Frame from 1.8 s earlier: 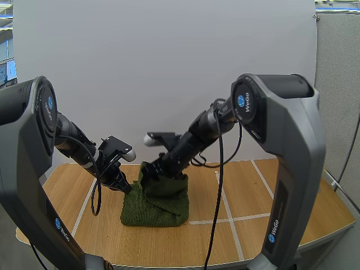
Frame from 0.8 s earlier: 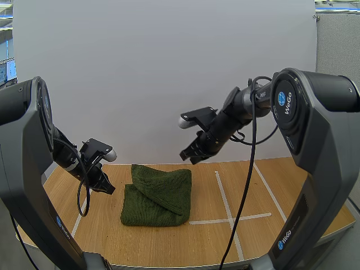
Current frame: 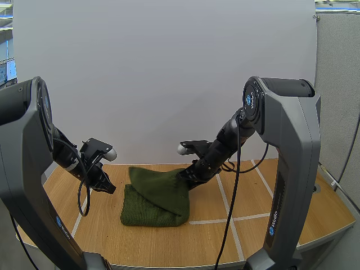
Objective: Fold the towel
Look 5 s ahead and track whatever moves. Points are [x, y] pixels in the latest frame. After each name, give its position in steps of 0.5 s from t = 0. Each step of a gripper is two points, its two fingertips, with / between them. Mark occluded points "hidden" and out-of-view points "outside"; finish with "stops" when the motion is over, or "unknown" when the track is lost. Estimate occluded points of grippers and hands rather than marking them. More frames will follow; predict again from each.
green towel: [156, 197] [151, 201] [150, 204] [150, 204] [149, 204] [148, 205] [165, 205] [181, 204] [194, 202] [202, 201] [202, 201]
robot's left gripper: [113, 190]/[113, 190] [113, 190]/[113, 190] [115, 189]/[115, 189] [115, 183]/[115, 183] [114, 183]/[114, 183] [114, 183]/[114, 183] [113, 185]/[113, 185] [120, 182]/[120, 182] [135, 186]/[137, 187] [151, 183]/[162, 184] [160, 182]/[170, 185]
robot's right gripper: [185, 188]/[185, 188] [167, 184]/[167, 184] [155, 212]/[155, 212] [167, 183]/[182, 179] [165, 187]/[177, 186] [161, 193]/[173, 193] [180, 196]/[182, 196] [220, 192]/[222, 192] [218, 192]/[222, 191] [212, 186]/[228, 183] [232, 169]/[232, 169]

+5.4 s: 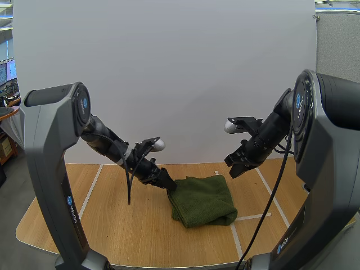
robot's left gripper: [167, 186]/[176, 189] [170, 187]/[180, 190] [177, 186]/[182, 188] [185, 176]/[186, 176] [195, 173]/[196, 173] [189, 177]/[190, 177] [188, 178]/[194, 180] [178, 172]/[189, 177] [176, 188]/[185, 196] [177, 192]/[181, 211] [188, 191]/[191, 211]
robot's right gripper: [232, 174]/[232, 174] [233, 174]/[233, 174] [234, 174]/[234, 174] [234, 175]/[234, 175] [227, 192]/[227, 192] [227, 193]/[227, 193] [225, 195]/[225, 195] [224, 202]/[224, 202] stops

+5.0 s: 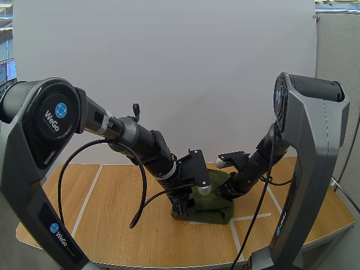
green towel: [204, 196] [203, 196] [203, 196] [202, 197] [202, 197] [202, 197] [202, 197] [199, 198] [191, 199] [187, 200] [183, 200]
robot's left gripper: [188, 191]/[191, 211] [186, 197]/[188, 212] [176, 209]/[176, 210] [174, 207]/[174, 210] [171, 185]/[175, 203] [177, 182]/[177, 182] [189, 183]/[189, 183] [187, 204]/[187, 204] [171, 204]/[171, 204] [171, 194]/[171, 194] [154, 168]/[154, 168]
robot's right gripper: [225, 202]/[225, 202] [225, 202]/[225, 202] [225, 202]/[225, 202] [224, 202]/[224, 202] [225, 198]/[225, 198] [224, 181]/[224, 181] [225, 181]/[225, 181] [225, 181]/[225, 181] [226, 181]/[226, 181] [222, 185]/[222, 185] [220, 176]/[220, 176]

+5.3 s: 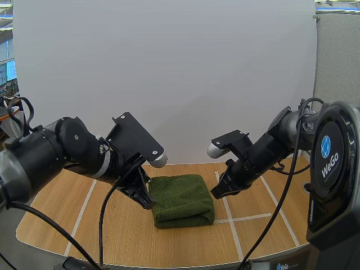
robot's left gripper: [146, 178]/[146, 178] [149, 183]/[149, 183] [156, 202]/[156, 202] [158, 212]/[158, 212] [158, 219]/[158, 219] [158, 172]/[158, 172] [158, 170]/[158, 170] [158, 176]/[158, 176] [158, 187]/[158, 187] [158, 169]/[158, 169] [133, 171]/[145, 173]
robot's right gripper: [216, 193]/[216, 193] [212, 187]/[212, 187] [206, 200]/[206, 200] [208, 210]/[208, 210] [208, 216]/[208, 216] [210, 176]/[210, 176] [207, 168]/[207, 168] [201, 171]/[201, 171] [200, 184]/[200, 184] [204, 166]/[204, 166] [216, 163]/[216, 163]

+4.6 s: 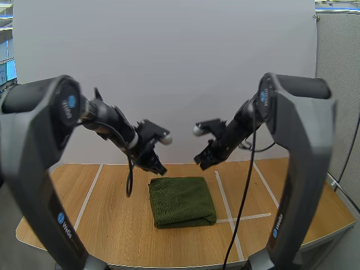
green towel: [182, 202] [182, 202] [182, 202] [182, 202] [182, 202] [182, 202] [182, 202] [188, 199] [194, 194] [197, 192] [177, 186]
robot's left gripper: [153, 163]/[153, 163] [131, 176]/[146, 178] [137, 201]/[152, 200] [145, 205]/[158, 201] [146, 206]/[158, 201] [146, 206]/[159, 201] [152, 206]/[165, 203] [169, 202]/[183, 200] [187, 196]/[201, 193] [191, 193]/[198, 191] [176, 184]/[180, 184]
robot's right gripper: [207, 157]/[207, 157] [218, 173]/[218, 173] [225, 188]/[225, 188] [216, 199]/[216, 199] [213, 198]/[213, 198] [213, 198]/[213, 198] [211, 200]/[211, 200] [210, 201]/[210, 201] [210, 201]/[210, 201] [210, 201]/[210, 201] [210, 195]/[210, 195]

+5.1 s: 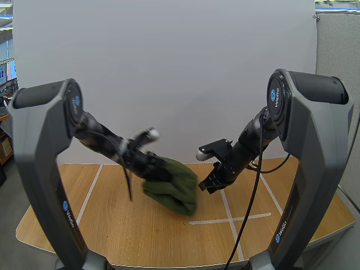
green towel: [172, 185] [79, 172] [68, 172] [70, 175] [71, 175] [71, 175] [64, 177] [68, 178] stops
robot's left gripper: [157, 176]/[161, 176] [85, 165]/[89, 167] [61, 165]/[65, 167] [65, 175]/[67, 177] [63, 171]/[66, 173] [63, 172]/[66, 174] [54, 175]/[57, 177] [60, 179]/[63, 180] [64, 179]/[67, 181] [64, 179]/[66, 182] [62, 182]/[64, 184]
robot's right gripper: [211, 191]/[211, 191] [209, 192]/[209, 192] [214, 178]/[214, 178] [220, 177]/[220, 177] [220, 180]/[220, 180] stops

